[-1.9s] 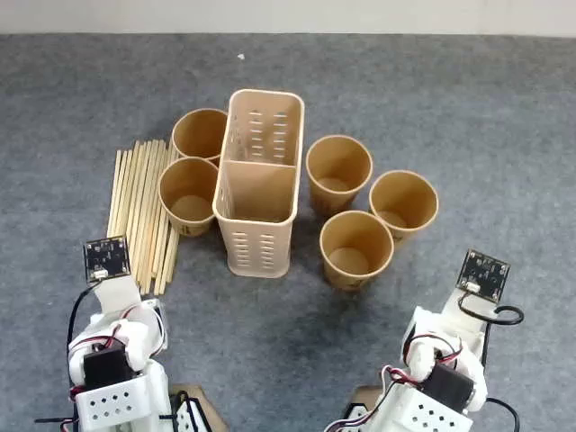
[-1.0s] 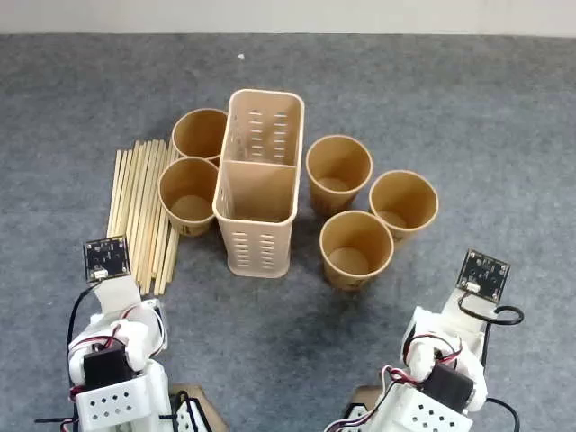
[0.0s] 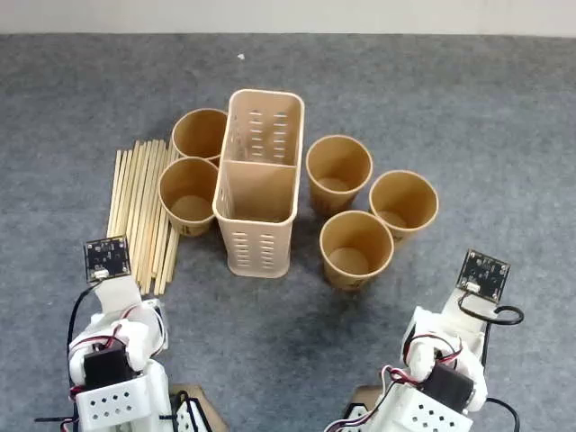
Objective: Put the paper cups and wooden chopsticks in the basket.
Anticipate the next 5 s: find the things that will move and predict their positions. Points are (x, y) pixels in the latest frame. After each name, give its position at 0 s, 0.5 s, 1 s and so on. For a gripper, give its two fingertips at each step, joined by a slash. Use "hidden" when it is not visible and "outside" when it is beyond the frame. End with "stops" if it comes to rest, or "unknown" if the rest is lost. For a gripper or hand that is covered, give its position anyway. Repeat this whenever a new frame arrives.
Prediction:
left gripper: (118, 306)/(127, 304) (128, 305)/(137, 303) (81, 297)/(91, 294) (54, 253)/(66, 250) (91, 201)/(108, 202) (109, 188)/(127, 191) (118, 184)/(138, 189) (129, 182)/(150, 189) (141, 183)/(164, 191) (156, 191)/(178, 198) (155, 192)/(170, 197)
right gripper: (445, 308)/(454, 311) (440, 306)/(449, 310) (438, 293)/(447, 295) (437, 254)/(448, 255) (413, 212)/(434, 211) (407, 203)/(432, 203) (407, 202)/(435, 203) (408, 204)/(433, 206) (409, 209)/(423, 211) (414, 205)/(424, 207) (428, 202)/(436, 202)

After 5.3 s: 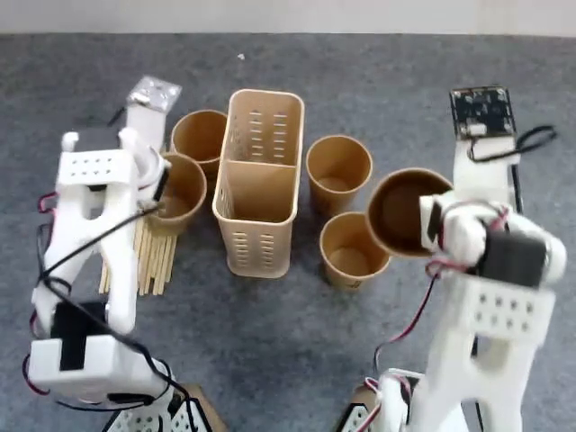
brown paper cup: (174, 193) (176, 128) (257, 122) (268, 128) (265, 130) stops
brown paper cup: (411, 212) (411, 235) (400, 252) (399, 250) (366, 213) (324, 168) (282, 123) (271, 116) (268, 119) stops
left gripper: (148, 189)/(156, 192) (139, 116)/(148, 119) (222, 108)/(230, 111) (229, 113)/(253, 118) (185, 122)/(218, 125) (136, 133)/(173, 132) (86, 144)/(128, 139) (78, 143)/(121, 138) (81, 140)/(123, 135) (83, 137)/(126, 132) (116, 127)/(157, 124)
right gripper: (439, 200)/(448, 200) (437, 220)/(447, 218) (425, 235)/(438, 231) (424, 234)/(437, 230) (391, 201)/(403, 197) (349, 160)/(360, 157) (307, 120)/(317, 117) (302, 114)/(316, 111) (306, 118)/(325, 114) (311, 121)/(335, 117) (349, 215)/(376, 208)

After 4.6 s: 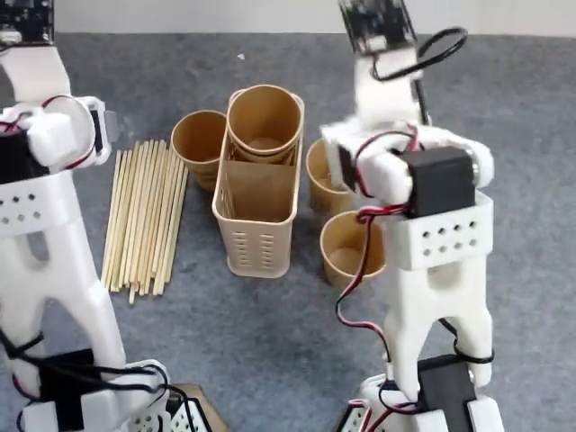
brown paper cup: (203, 148) (203, 148) (203, 148) (203, 148) (203, 148) (200, 144) (220, 134) (256, 121) (275, 114) (270, 115) (265, 116)
brown paper cup: (355, 250) (355, 250) (355, 250) (343, 273) (339, 285) (346, 273) (353, 255) (359, 241) (350, 219) (317, 185) (285, 151)
left gripper: (86, 132)/(130, 128) (124, 126)/(164, 123) (139, 126)/(176, 124) (146, 125)/(180, 125) (166, 136)/(194, 139) (174, 138)/(189, 140) (191, 124)/(199, 127) (222, 110)/(231, 113) (216, 95)/(230, 97) (154, 81)/(179, 79) (92, 67)/(128, 61)
right gripper: (331, 149)/(356, 143) (354, 232)/(380, 225) (355, 257)/(381, 249) (354, 270)/(370, 265) (357, 276)/(366, 273) (366, 260)/(374, 257) (377, 242)/(387, 237) (388, 230)/(399, 223) (380, 208)/(392, 201) (344, 172)/(355, 167) (308, 137)/(318, 133)

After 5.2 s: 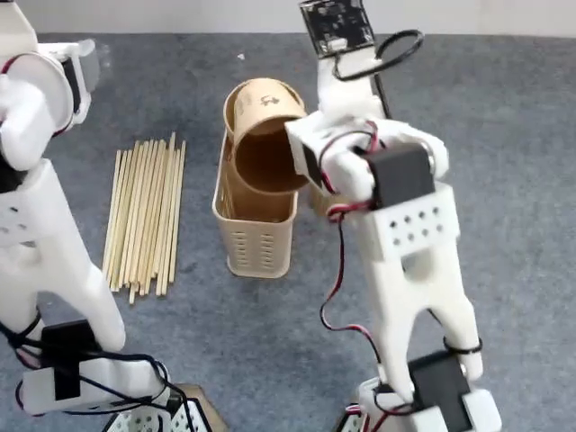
brown paper cup: (272, 138) (266, 114) (265, 110) (265, 110) (265, 110) (265, 110) (264, 110) (264, 112) stops
brown paper cup: (338, 174) (338, 174) (338, 174) (338, 174) (354, 147) (373, 114) (319, 107) (278, 107) (282, 91) (271, 100) (262, 108)
left gripper: (67, 61)/(108, 54) (70, 67)/(111, 61) (86, 113)/(127, 108) (83, 143)/(120, 137) (82, 148)/(118, 142) (82, 149)/(118, 143) (83, 150)/(119, 143) (85, 150)/(121, 144) (94, 144)/(130, 139) (140, 111)/(178, 115) (182, 100)/(219, 109)
right gripper: (293, 122)/(303, 119) (286, 100)/(307, 89) (345, 139)/(375, 134) (353, 164)/(378, 162) (373, 138)/(392, 136) (400, 102)/(413, 99) (362, 105)/(376, 96) (300, 98)/(311, 93) (314, 98)/(326, 94) (355, 164)/(370, 158) (379, 223)/(394, 216)

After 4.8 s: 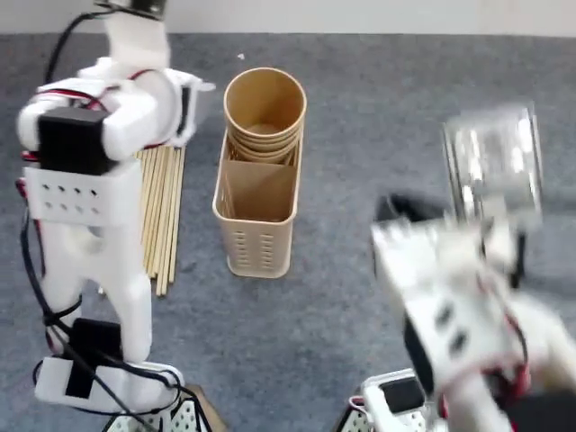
brown paper cup: (265, 106) (259, 111) (255, 115) (258, 114) stops
left gripper: (167, 92)/(207, 101) (203, 112)/(236, 121) (226, 135)/(253, 142) (194, 164)/(221, 170) (162, 193)/(190, 198) (155, 213)/(182, 217) (162, 222)/(187, 227) (160, 218)/(180, 222) stops
right gripper: (380, 203)/(396, 196) (377, 253)/(390, 246) (377, 293)/(387, 286) (388, 290)/(398, 285) (399, 287)/(410, 284) (405, 286)/(415, 285) (408, 290)/(417, 290) (410, 301)/(420, 301) stops

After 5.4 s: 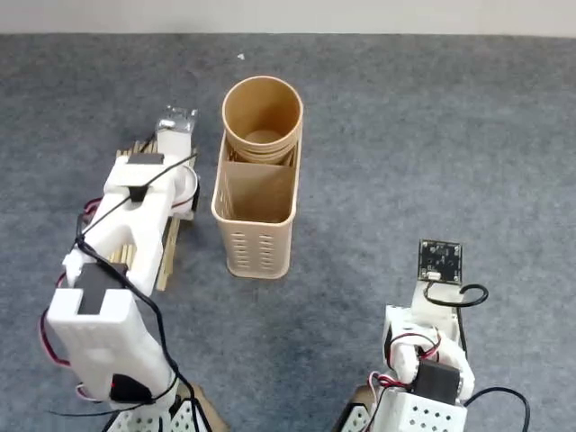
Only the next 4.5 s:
wooden chopstick: (172, 219) (171, 203) (167, 111) (216, 50) (241, 62) (163, 92) (205, 78) (280, 73) (280, 86) (282, 103)
wooden chopstick: (165, 216) (166, 203) (164, 114) (212, 54) (238, 66) (161, 96) (203, 83) (274, 85) (278, 114) (282, 119)
left gripper: (166, 216)/(178, 219) (166, 202)/(174, 203) (166, 99)/(176, 101) (220, 25)/(233, 30) (240, 57)/(254, 62) (148, 125)/(164, 126) (196, 93)/(209, 94) (269, 79)/(281, 83) (267, 101)/(279, 106) (267, 118)/(280, 124)

